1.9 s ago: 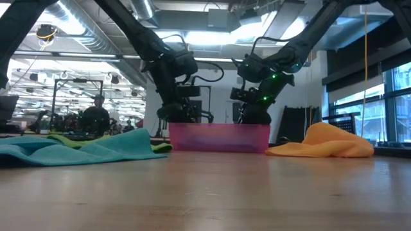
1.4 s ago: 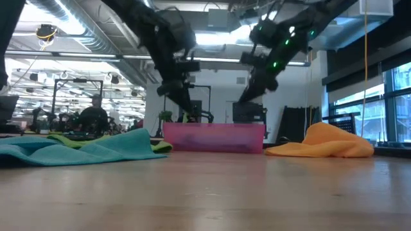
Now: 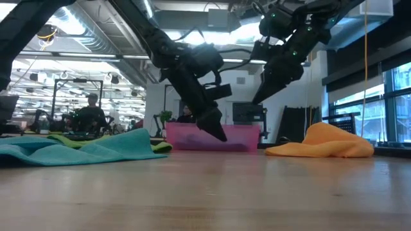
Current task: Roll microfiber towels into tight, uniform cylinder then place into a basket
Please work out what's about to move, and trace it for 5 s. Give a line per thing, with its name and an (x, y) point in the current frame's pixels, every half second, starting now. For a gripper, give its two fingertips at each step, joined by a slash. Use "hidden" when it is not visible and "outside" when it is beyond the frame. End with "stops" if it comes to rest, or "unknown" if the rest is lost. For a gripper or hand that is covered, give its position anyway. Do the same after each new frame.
orange microfiber towel: (322, 143) (322, 143) (322, 143) (322, 143) (322, 143) (322, 143) (322, 143) (322, 143) (322, 143) (319, 141) (308, 131)
robot's left gripper: (222, 136)/(224, 139) (231, 98)/(233, 99) (253, 71)/(256, 70) (257, 72)/(260, 69) (253, 76)/(257, 74) (260, 30)/(262, 24) (259, 13)/(262, 8) (261, 15)/(263, 10) (263, 13)/(265, 7) (263, 13)/(265, 7) (262, 19)/(264, 15)
robot's right gripper: (255, 102)/(254, 102) (265, 78)/(264, 79) (284, 94)/(282, 95) (273, 104)/(271, 104) (266, 99)/(262, 98) (264, 82)/(261, 86) (290, 105)/(283, 107) (271, 138)/(272, 134) (269, 162)/(269, 157) (269, 161)/(269, 159) (265, 91)/(265, 91)

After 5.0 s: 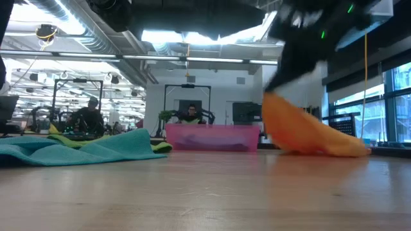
orange microfiber towel: (308, 131) (289, 111) (276, 97) (273, 94) (271, 95) stops
robot's left gripper: (262, 19)/(264, 15) (261, 27)/(263, 23) (242, 48)/(248, 47) (237, 70)/(241, 66) (250, 94)/(255, 92) (257, 115)/(262, 115) (256, 110)/(256, 110) (246, 126)/(251, 129) (253, 114)/(261, 114) (256, 120)/(264, 120) (258, 122)/(260, 122)
robot's right gripper: (265, 91)/(265, 91) (276, 18)/(276, 18) outside outside outside (267, 3)/(267, 3) stops

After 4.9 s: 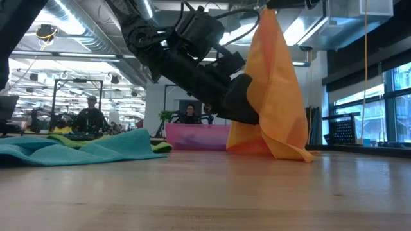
orange microfiber towel: (270, 98) (268, 97) (267, 93) (271, 93) (273, 97) (275, 101) (270, 106) (271, 94) (266, 66) (267, 92) (263, 120)
robot's left gripper: (257, 122)/(261, 122) (258, 114)/(258, 114) (233, 56)/(233, 56) (223, 30)/(223, 30) outside (209, 38)/(209, 38) (210, 47)/(210, 47) (211, 20)/(211, 20) outside outside (167, 71)/(167, 71)
robot's right gripper: (268, 6)/(268, 6) (268, 8)/(268, 8) (269, 9)/(269, 9) outside outside outside (269, 8)/(269, 8) outside outside outside (292, 42)/(292, 42)

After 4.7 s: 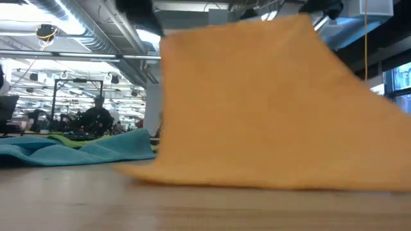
orange microfiber towel: (268, 116) (260, 123) (254, 128) (260, 131) (271, 144) (275, 149) (281, 156) stops
robot's left gripper: (163, 39)/(163, 39) (172, 74)/(172, 74) (177, 85)/(177, 85) (182, 77)/(182, 77) (174, 128)/(174, 128) (183, 116)/(182, 115) (193, 114)/(187, 112) (248, 66)/(248, 61) (247, 68)/(247, 64) (247, 70)/(247, 66) (224, 100)/(226, 98)
robot's right gripper: (301, 13)/(301, 14) (291, 51)/(291, 51) (300, 81)/(300, 81) (327, 77)/(327, 77) (350, 109)/(350, 109) (365, 126)/(364, 126) (375, 114)/(362, 123) (309, 66)/(299, 75) (286, 84)/(283, 90) (285, 102)/(285, 107) (308, 107)/(306, 113)

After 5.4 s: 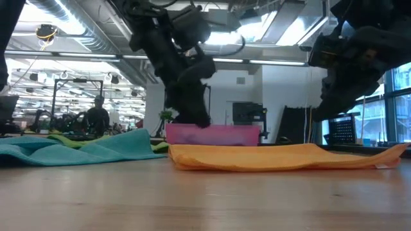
orange microfiber towel: (283, 158) (282, 158) (268, 156) (259, 155) (259, 156) (259, 156) (259, 156) (269, 159) (297, 163) (318, 160) (313, 157)
robot's left gripper: (205, 127)/(208, 125) (191, 133)/(195, 133) (170, 159)/(174, 161) (177, 143)/(180, 144) (220, 104)/(223, 105) (228, 106)/(230, 108) (235, 108)/(237, 109) (221, 120)/(222, 120) (216, 122)/(218, 121) (209, 125)/(211, 124) (209, 125)/(211, 124)
robot's right gripper: (318, 115)/(315, 120) (313, 136)/(310, 139) (302, 162)/(302, 161) (290, 147)/(289, 145) (289, 125)/(287, 125) (295, 130)/(293, 129) (301, 160)/(298, 159) (333, 180)/(326, 179) (367, 186)/(365, 186) (353, 138)/(352, 138) (353, 135)/(351, 135)

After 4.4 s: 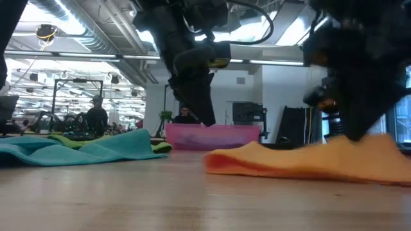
orange microfiber towel: (319, 161) (314, 158) (308, 155) (303, 152) (302, 157) (301, 161) (301, 166) stops
robot's left gripper: (210, 125)/(212, 124) (209, 125)/(211, 124) (211, 124)/(213, 123) (207, 120)/(207, 119) (190, 111)/(186, 111) (200, 105)/(197, 103) (205, 62)/(197, 54) outside (204, 72)/(185, 79) (190, 148)/(162, 170) (215, 145)/(190, 166)
robot's right gripper: (355, 142)/(353, 143) (353, 136)/(351, 136) (353, 131)/(351, 132) (335, 125)/(333, 126) (331, 116)/(326, 120) (345, 125)/(331, 131) (354, 108)/(333, 120) outside/(382, 97) outside/(382, 24) outside/(368, 29) outside/(358, 33)

